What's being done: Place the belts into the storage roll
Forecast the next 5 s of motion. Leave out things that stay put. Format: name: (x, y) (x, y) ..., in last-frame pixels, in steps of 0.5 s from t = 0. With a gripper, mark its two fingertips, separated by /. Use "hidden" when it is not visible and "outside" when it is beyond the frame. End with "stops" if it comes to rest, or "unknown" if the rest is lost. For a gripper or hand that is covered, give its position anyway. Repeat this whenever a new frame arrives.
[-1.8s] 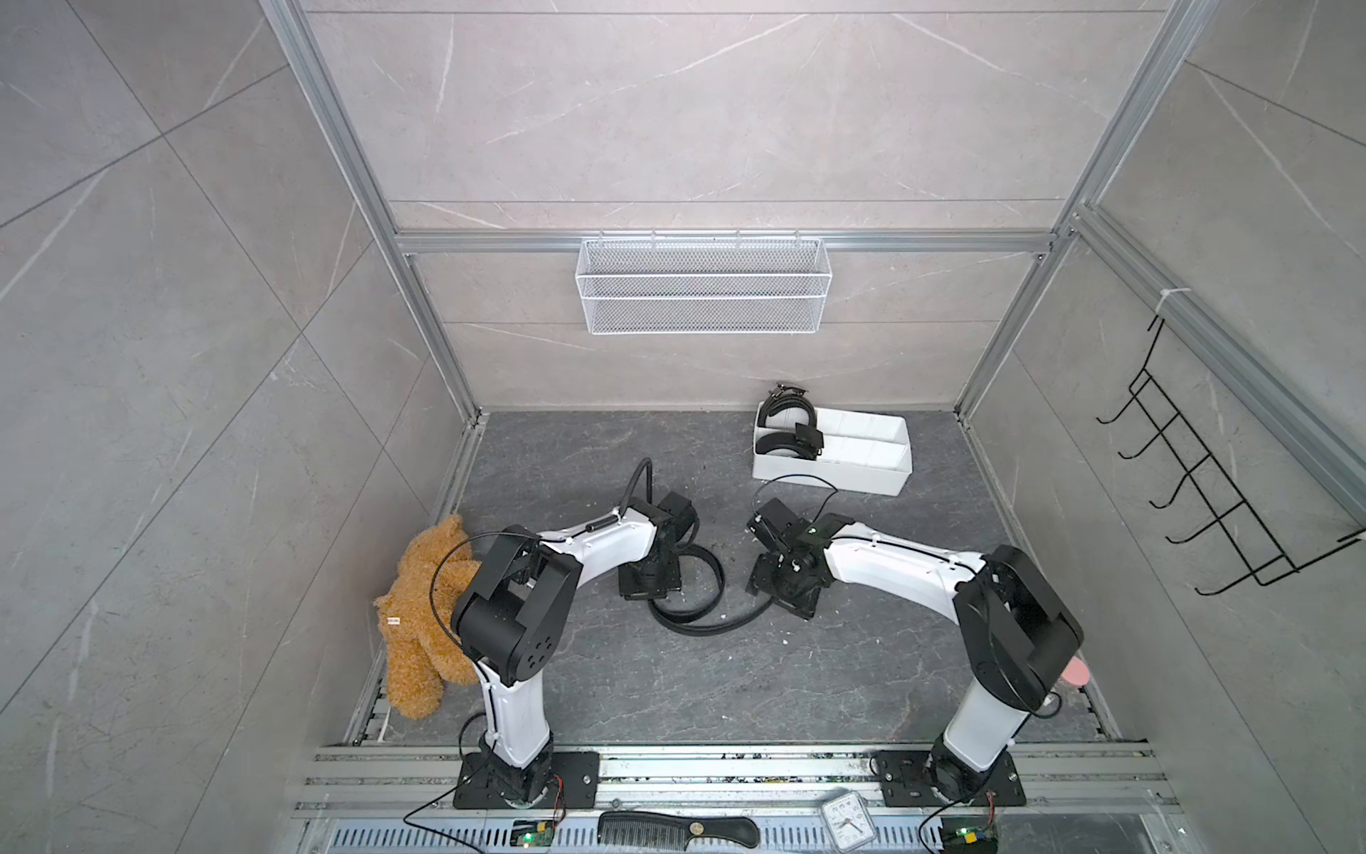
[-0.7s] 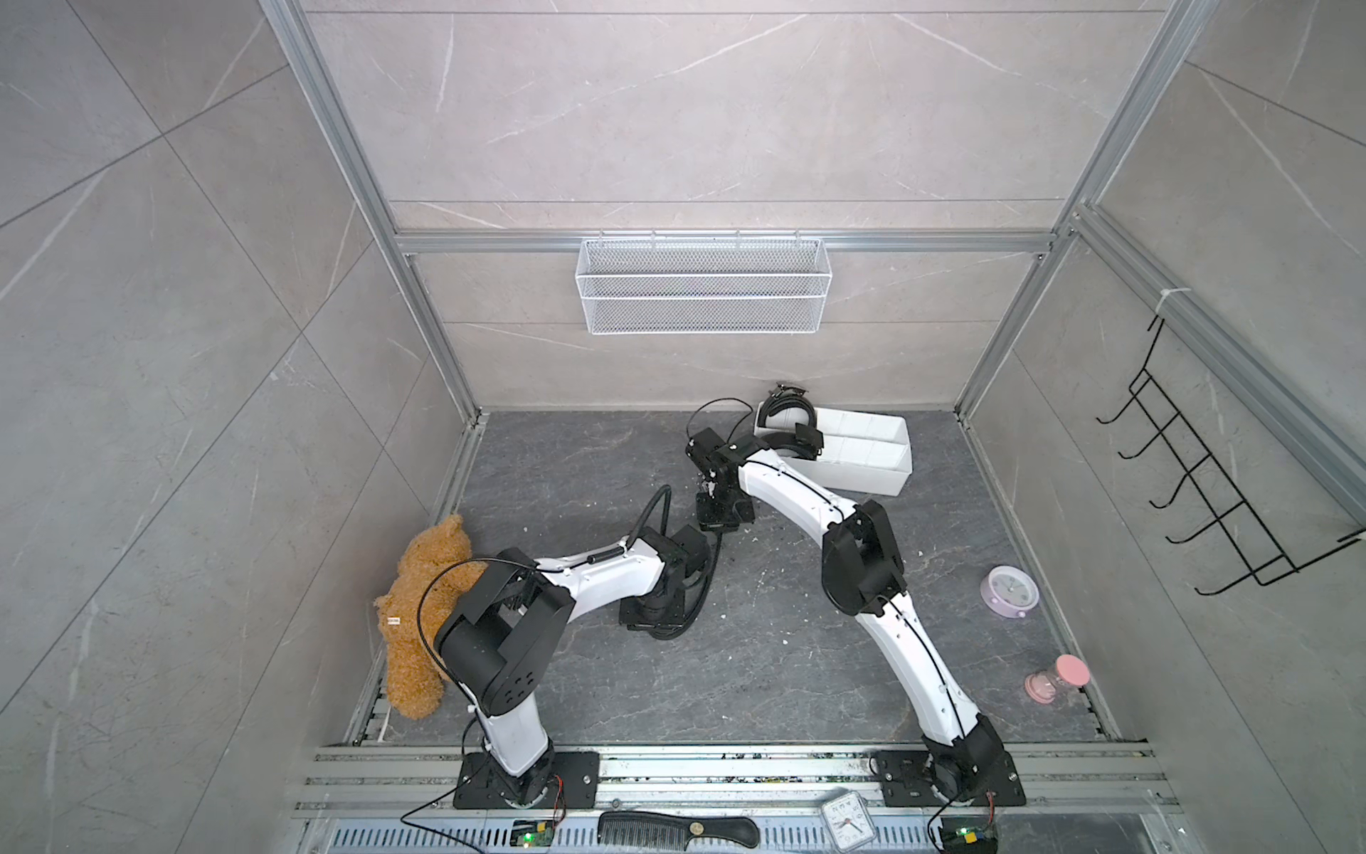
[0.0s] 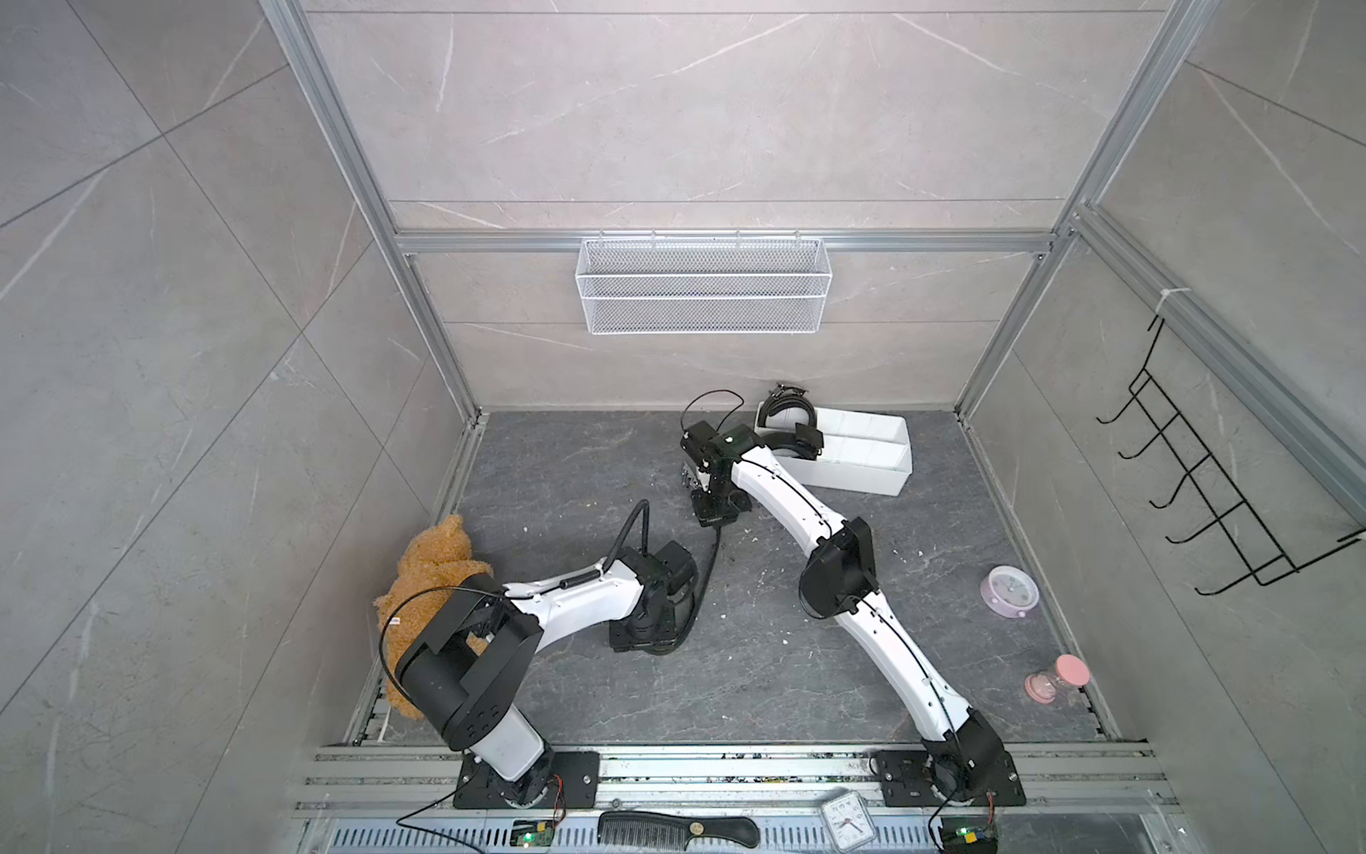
black leather belt: (679, 600) (682, 607) (690, 616) (697, 626) (702, 628) (708, 632) (711, 629) (713, 622) stops
left gripper: (636, 647)/(647, 647) (637, 643)/(648, 643) (651, 632)/(662, 634) (652, 632)/(663, 634) (661, 629)/(672, 631) (671, 627)/(682, 630) (670, 608)/(692, 611) (652, 556)/(708, 557) (667, 543)/(703, 561) (675, 548)/(698, 567) (674, 560)/(690, 573)
right gripper: (713, 523)/(724, 521) (705, 524)/(715, 522) (686, 525)/(702, 521) (713, 519)/(767, 508) (756, 591)/(814, 583) (739, 631)/(784, 628) (750, 636)/(764, 634) (751, 634)/(762, 632) stops

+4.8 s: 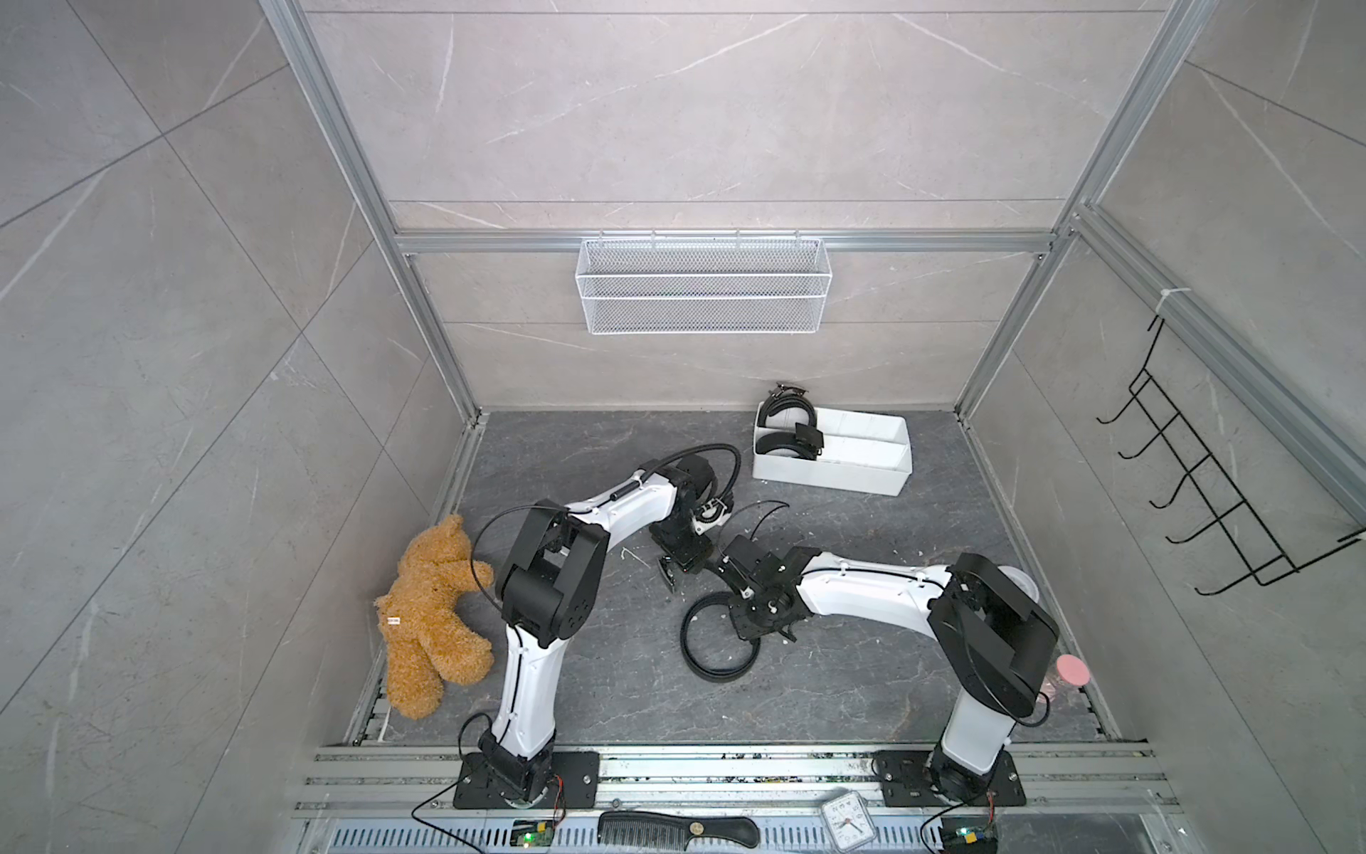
black leather belt: (715, 626) (722, 604) (730, 589) (733, 580) (734, 579) (730, 596) (721, 591) (720, 594) (719, 597) (717, 606) (715, 615)
left gripper: (677, 557)/(696, 572) (668, 566)/(678, 574) (647, 570)/(655, 576) (630, 573)/(640, 578) (634, 602)/(645, 604) (689, 651)/(747, 640) (672, 602)/(719, 574) (674, 596)/(704, 584) (675, 594)/(691, 594) (677, 608)/(691, 605) (679, 621)/(691, 617)
right gripper: (751, 634)/(762, 632) (764, 609)/(774, 607) (783, 591)/(794, 589) (791, 588)/(802, 586) (792, 589)/(803, 587) (762, 574)/(773, 572) (749, 576)/(760, 574) (746, 579)/(756, 577) (743, 588)/(758, 588) (745, 623)/(783, 637) (747, 658)/(807, 685)

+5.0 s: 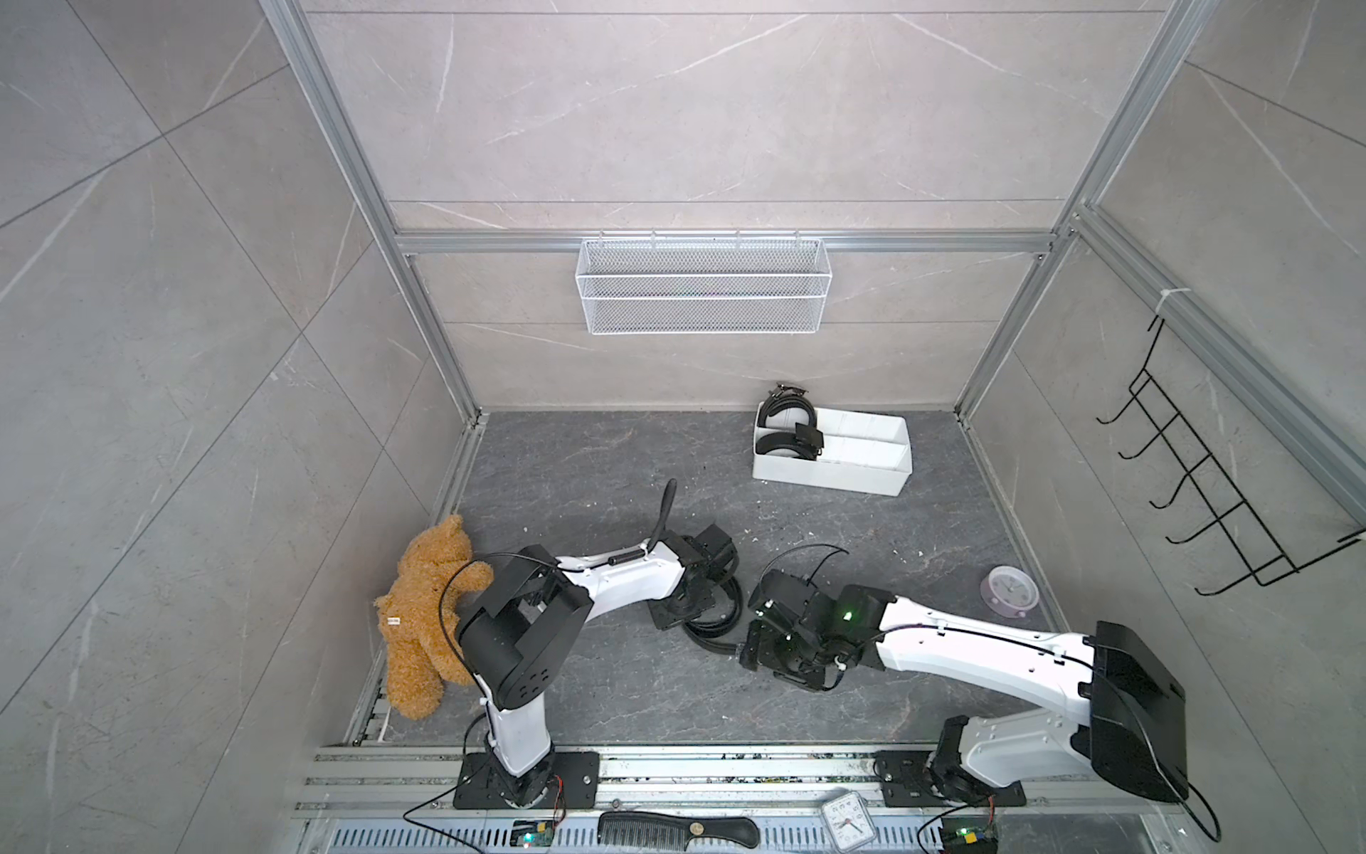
black leather belt: (715, 615) (713, 630) (715, 632) (717, 634) (715, 636) (728, 631) (771, 588) (840, 467) (848, 437) (853, 436) (860, 443)
left gripper: (679, 621)/(691, 617) (675, 634)/(687, 632) (677, 636)/(689, 634) (677, 638)/(689, 636) (677, 644)/(689, 640) (679, 640)/(708, 628) (676, 625)/(737, 599) (649, 605)/(706, 578) stops
right gripper: (747, 658)/(807, 685) (726, 647)/(764, 681) (730, 643)/(764, 675) (734, 638)/(760, 666) (734, 638)/(749, 654) (748, 633)/(759, 642) (793, 590)/(803, 597) (854, 477)/(865, 483) (848, 452)/(860, 454) (851, 447)/(864, 449) (860, 451)/(873, 453)

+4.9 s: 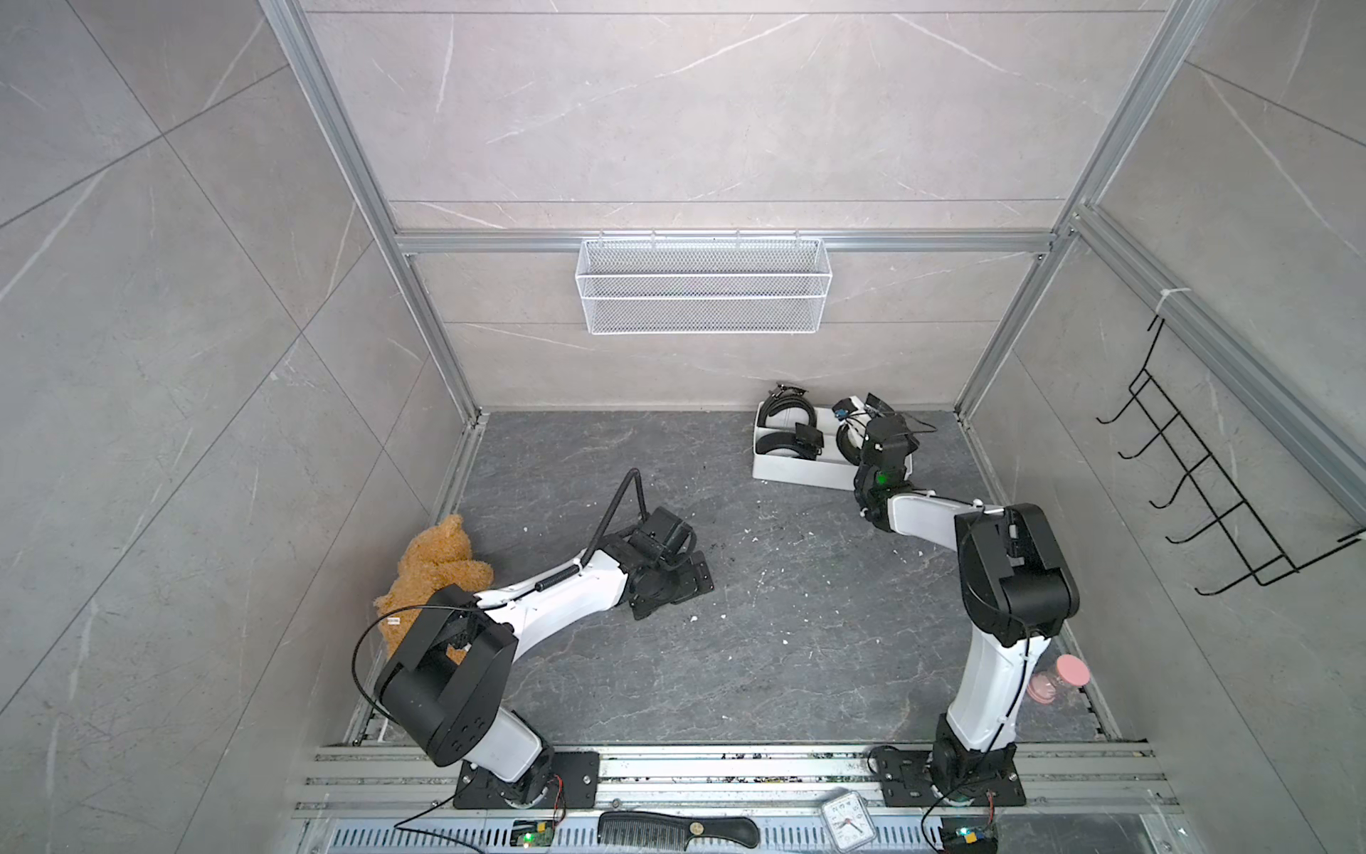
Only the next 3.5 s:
left gripper: (651, 611)/(711, 583) (651, 611)/(713, 583) (641, 599)/(703, 574) (626, 584)/(686, 563) (568, 568)/(615, 560) (531, 569)/(578, 564) stops
right gripper: (860, 450)/(873, 453) (857, 456)/(871, 458) (854, 455)/(879, 468) (852, 457)/(889, 481) (859, 520)/(907, 520) (856, 554)/(906, 554) stops

